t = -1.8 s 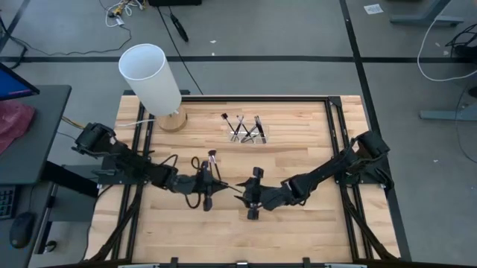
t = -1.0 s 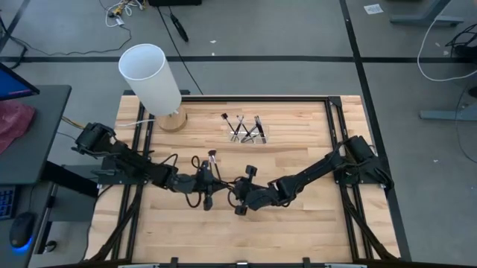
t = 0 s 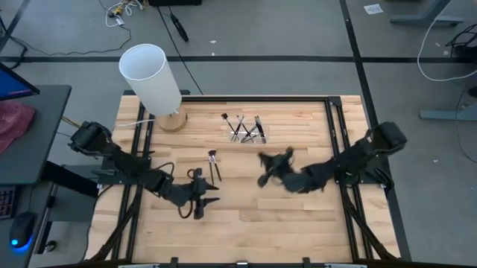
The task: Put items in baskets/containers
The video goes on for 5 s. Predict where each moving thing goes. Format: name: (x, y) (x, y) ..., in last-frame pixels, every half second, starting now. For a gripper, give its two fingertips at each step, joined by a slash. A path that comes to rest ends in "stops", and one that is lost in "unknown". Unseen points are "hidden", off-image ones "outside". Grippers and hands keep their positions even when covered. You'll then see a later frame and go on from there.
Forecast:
slim black makeup brush: (262, 159) (268, 131) (267, 126) (264, 126) stops
robot's left gripper: (220, 189)/(220, 198) (217, 182)/(219, 191) (218, 180)/(220, 188) (218, 180)/(220, 188) (218, 180)/(220, 189) (218, 180)/(220, 189) (218, 180)/(220, 189) (216, 176)/(219, 184) (201, 170)/(204, 178) (195, 169)/(200, 176) (195, 168)/(200, 175)
robot's right gripper: (257, 155)/(257, 155) (268, 124)/(268, 124) (265, 120)/(265, 120) (262, 123)/(262, 123) (263, 125)/(264, 124) (262, 126)/(265, 124) (262, 124)/(266, 121) (257, 153)/(259, 150) (243, 196)/(243, 194) (216, 179)/(220, 170) (212, 165)/(218, 158)

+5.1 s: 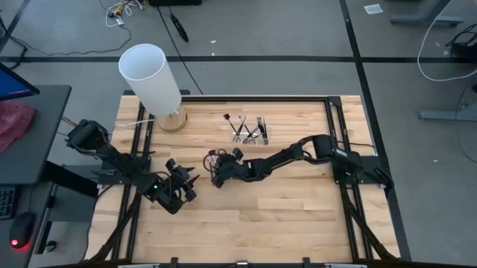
large fluffy makeup brush: (215, 165) (218, 165) (227, 171) (224, 185) (221, 210) (218, 200) (224, 186) (229, 171) (230, 143) (228, 125) (231, 128)
robot's left gripper: (196, 168)/(200, 175) (196, 168)/(200, 175) (196, 169)/(200, 175) (206, 183)/(208, 191) (218, 195)/(217, 206) (220, 194)/(218, 204) (225, 187)/(225, 188) (228, 174)/(228, 175) (239, 138)/(239, 139) (233, 121)/(234, 121) (236, 121)/(237, 122)
robot's right gripper: (213, 166)/(218, 159) (224, 169)/(225, 167) (229, 173)/(230, 172) (227, 184)/(227, 183) (223, 212)/(223, 211) (220, 200)/(219, 199) (227, 186)/(227, 185) (240, 171)/(241, 164) (256, 162)/(258, 155) stops

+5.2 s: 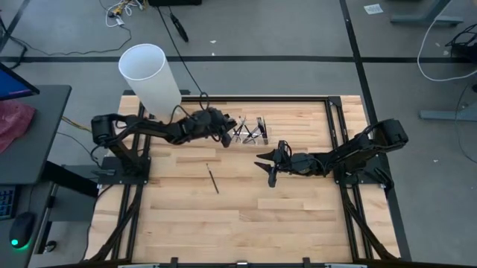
thin silver-tipped makeup brush: (212, 179) (212, 179) (212, 179) (212, 179) (212, 179) (212, 179) (204, 184) (201, 190) (199, 190) (201, 189) (206, 189)
robot's left gripper: (236, 123)/(237, 124) (235, 122)/(237, 125) (229, 109)/(232, 114) (216, 146)/(218, 152) (206, 170)/(210, 175) (204, 165)/(212, 173) (198, 164)/(205, 172) (187, 183)/(192, 190) (190, 182)/(190, 182) (199, 170)/(199, 172) (200, 176)/(207, 185)

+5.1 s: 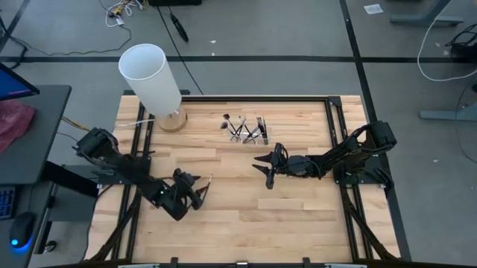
thin silver-tipped makeup brush: (206, 189) (201, 185) (201, 182) (200, 179) (200, 176) (203, 177) (205, 177) (209, 177) (215, 176) (221, 175) (225, 174)
robot's left gripper: (201, 178)/(208, 187) (204, 180)/(210, 189) (197, 179)/(202, 186) (199, 172)/(202, 176) (200, 171)/(202, 175) (200, 173)/(200, 173) (208, 176)/(208, 176) (219, 171)/(219, 172) (229, 172)/(229, 173) stops
robot's right gripper: (252, 165)/(254, 159) (252, 165)/(254, 159) (252, 165)/(254, 159) (252, 165)/(254, 159) (252, 165)/(254, 159) (252, 164)/(254, 158) (252, 164)/(254, 158) (252, 166)/(254, 160) (229, 174)/(230, 164) (231, 176)/(233, 168) (231, 175)/(232, 172)

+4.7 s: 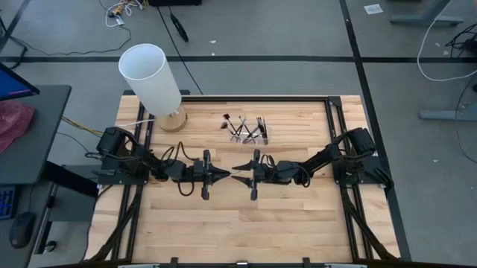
thin silver-tipped makeup brush: (224, 174) (226, 174) (232, 170) (254, 151) (261, 140) (259, 135) (258, 130) (255, 130) (253, 130) stops
robot's right gripper: (231, 176)/(232, 169) (232, 174)/(232, 174) (233, 173)/(233, 173) (258, 152)/(258, 152) (272, 132)/(272, 132) (264, 125)/(264, 125) (256, 128)/(256, 128) (250, 130)/(250, 129) (248, 132)/(249, 131) (250, 126)/(253, 122) (247, 128)/(249, 123)

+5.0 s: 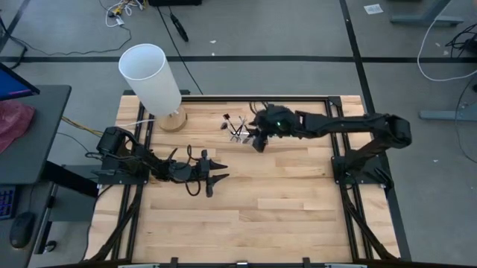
robot's left gripper: (228, 167)/(229, 174) (228, 167)/(229, 174) (228, 166)/(229, 173) (228, 164)/(229, 171) (228, 164)/(229, 171) (228, 164)/(229, 171) (228, 164)/(229, 171) (228, 163)/(229, 170) (230, 165)/(230, 168) (207, 153)/(207, 153) (200, 148)/(200, 148)
robot's right gripper: (247, 128)/(249, 123) (261, 152)/(261, 152) (290, 156)/(290, 156) (296, 159)/(296, 159) (295, 164)/(295, 164) (297, 168)/(297, 168) (299, 158)/(299, 158) stops

